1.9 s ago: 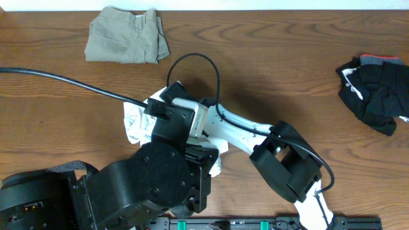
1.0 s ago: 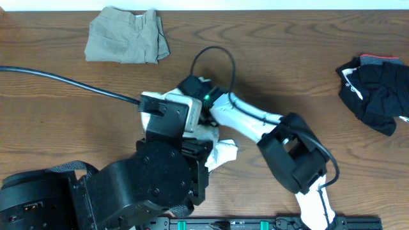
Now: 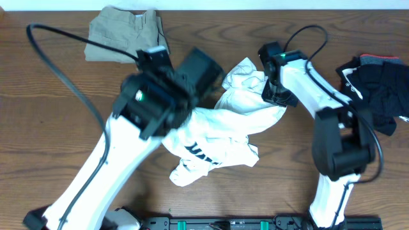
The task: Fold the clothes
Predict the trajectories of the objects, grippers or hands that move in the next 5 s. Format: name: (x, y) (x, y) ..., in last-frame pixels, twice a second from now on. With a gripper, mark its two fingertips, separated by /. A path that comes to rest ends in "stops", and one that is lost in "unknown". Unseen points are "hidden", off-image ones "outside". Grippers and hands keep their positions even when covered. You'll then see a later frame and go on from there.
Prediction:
robot's left gripper: (159, 95)/(160, 95) (142, 78)/(143, 77) (140, 84)/(147, 81) (147, 99)/(156, 96) (142, 104)/(163, 95) (155, 115)/(173, 105) (158, 126)/(174, 117) (152, 124)/(167, 114) (160, 119)/(160, 119) stops
robot's right gripper: (283, 103)/(283, 103) (300, 106)/(300, 106) (286, 96)/(313, 105) (262, 86)/(288, 89) (252, 94)/(278, 95) (244, 96)/(270, 97) (244, 97)/(271, 98) (245, 98)/(272, 99) (243, 91)/(269, 92) (236, 90)/(257, 92) (234, 87)/(255, 92)

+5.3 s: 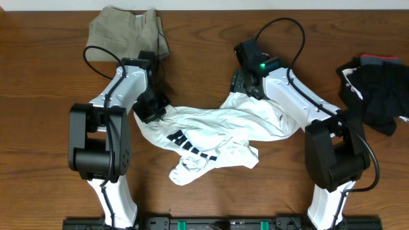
white t-shirt with black print: (222, 127) (222, 127) (221, 124) (223, 119) (234, 118) (242, 120) (229, 123) (216, 125) (206, 125) (198, 126) (194, 126)
robot's left gripper: (160, 119)/(160, 119) (160, 119)/(160, 119) (159, 117)/(160, 117) (153, 100)/(154, 99) (143, 108)/(144, 107) (142, 113)/(142, 113) (142, 109)/(143, 109) (120, 101)/(121, 100) (95, 108)/(95, 107) stops
robot's right gripper: (237, 85)/(259, 90) (238, 89)/(253, 92) (258, 86)/(258, 86) (284, 64)/(284, 64) (321, 73)/(321, 73) (340, 75)/(356, 85) (313, 105)/(332, 113) (292, 128)/(310, 134) (265, 130)/(283, 132) (256, 135)/(274, 135) (252, 132)/(269, 132)

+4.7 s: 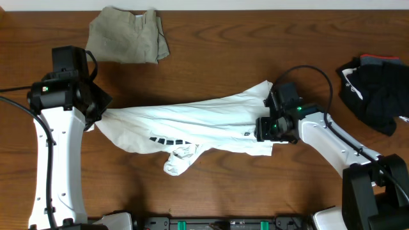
white t-shirt with black print: (194, 126) (194, 126) (194, 126) (203, 127) (211, 128) (216, 128) (208, 141) (222, 104) (236, 67) (247, 66) (254, 119)
robot's left gripper: (94, 111)/(95, 110) (94, 111)/(95, 110) (95, 112)/(95, 111) (104, 111)/(104, 110) (108, 125)/(109, 125) (94, 130)/(94, 129) (56, 110)/(57, 110) outside outside (138, 90)/(139, 89) (164, 112)/(164, 112)
robot's right gripper: (255, 134)/(273, 134) (252, 132)/(264, 132) (256, 132)/(256, 132) (274, 114)/(274, 114) (303, 102)/(303, 102) (346, 89)/(346, 89) (385, 64)/(385, 64) outside outside (356, 67)/(356, 67) (362, 75)/(362, 75)

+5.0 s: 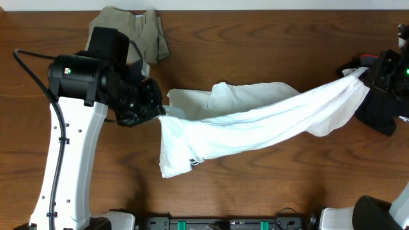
white t-shirt with black print: (254, 119) (258, 87) (262, 49) (259, 51) (252, 90) (252, 104) (247, 115) (246, 118) stops
robot's left gripper: (164, 112)/(164, 112) (180, 45)/(181, 45) outside (158, 56)/(159, 56) (174, 103)/(174, 103) (167, 147)/(168, 147) (161, 179)/(161, 178) (160, 180)/(160, 180) (146, 186)/(155, 184) (143, 187)/(177, 180) (153, 199)/(183, 188)
robot's right gripper: (362, 75)/(362, 75) (368, 33)/(368, 33) outside (376, 50)/(376, 50) (352, 82)/(352, 82) (344, 123)/(344, 123) (339, 149)/(339, 149) (348, 143)/(348, 143) (341, 140)/(353, 147) (331, 136)/(363, 153) (318, 140)/(351, 159)

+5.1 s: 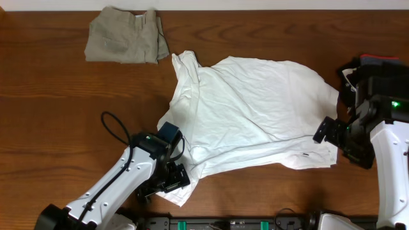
robot's left gripper: (153, 200)/(183, 188) (157, 203)/(183, 187) (167, 199)/(181, 188) (174, 195)/(178, 191) (174, 195)/(178, 192) (174, 195)/(178, 192) (174, 195)/(178, 192) (174, 195)/(178, 192) (176, 193)/(177, 192) (170, 196)/(171, 196) (164, 198)/(165, 198)
robot's right gripper: (316, 141)/(349, 160) (313, 140)/(345, 159) (315, 135)/(343, 153) (314, 136)/(339, 156) (313, 146)/(333, 169) (314, 152)/(327, 170) (315, 153)/(324, 167) (317, 156)/(321, 164) (318, 162)/(318, 162) (325, 169)/(325, 170) (327, 181)/(327, 181)

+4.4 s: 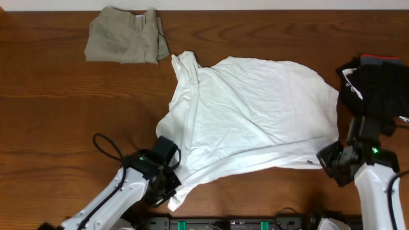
white t-shirt with black print: (245, 122) (244, 125) (244, 127) (248, 119) (251, 113) stops
robot's left gripper: (171, 195)/(172, 195) (165, 198)/(166, 198) (166, 183)/(167, 182) (175, 146)/(175, 146) (172, 123)/(172, 123) (165, 120)/(166, 119) (169, 112)/(170, 112) (162, 115)/(176, 106) (151, 120)/(177, 110) (181, 140)/(187, 138) (186, 145)/(188, 144)
robot's right gripper: (325, 165)/(325, 165) (327, 180)/(327, 180) (337, 166)/(337, 166) (343, 151)/(343, 151) (345, 147)/(345, 147) (346, 150)/(346, 150) (347, 144)/(347, 144) (341, 141)/(345, 149) (331, 126)/(350, 147) (314, 144)/(320, 149) (315, 149)/(317, 151)

